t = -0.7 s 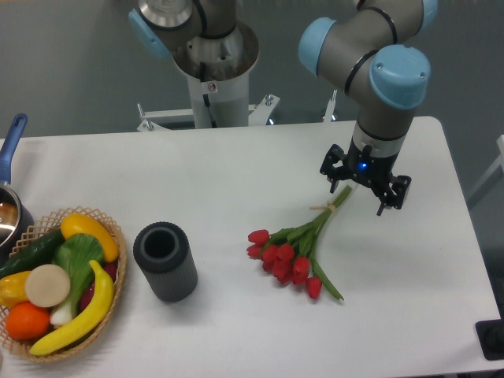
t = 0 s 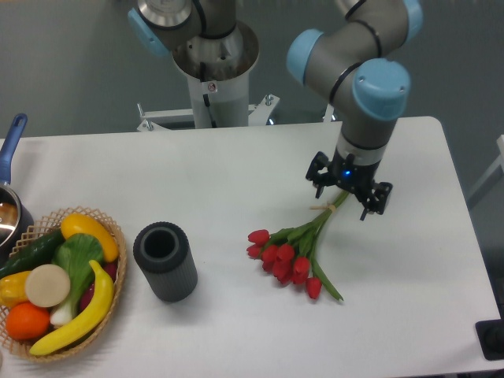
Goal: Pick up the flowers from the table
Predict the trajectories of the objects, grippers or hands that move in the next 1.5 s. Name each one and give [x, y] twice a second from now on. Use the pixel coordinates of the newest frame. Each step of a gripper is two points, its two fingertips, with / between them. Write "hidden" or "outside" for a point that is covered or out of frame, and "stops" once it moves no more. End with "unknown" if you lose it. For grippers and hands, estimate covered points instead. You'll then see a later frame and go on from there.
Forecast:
black two-finger gripper: [317, 198]/[362, 220] [299, 206]/[341, 226] [294, 214]/[330, 232] [292, 222]/[321, 237]

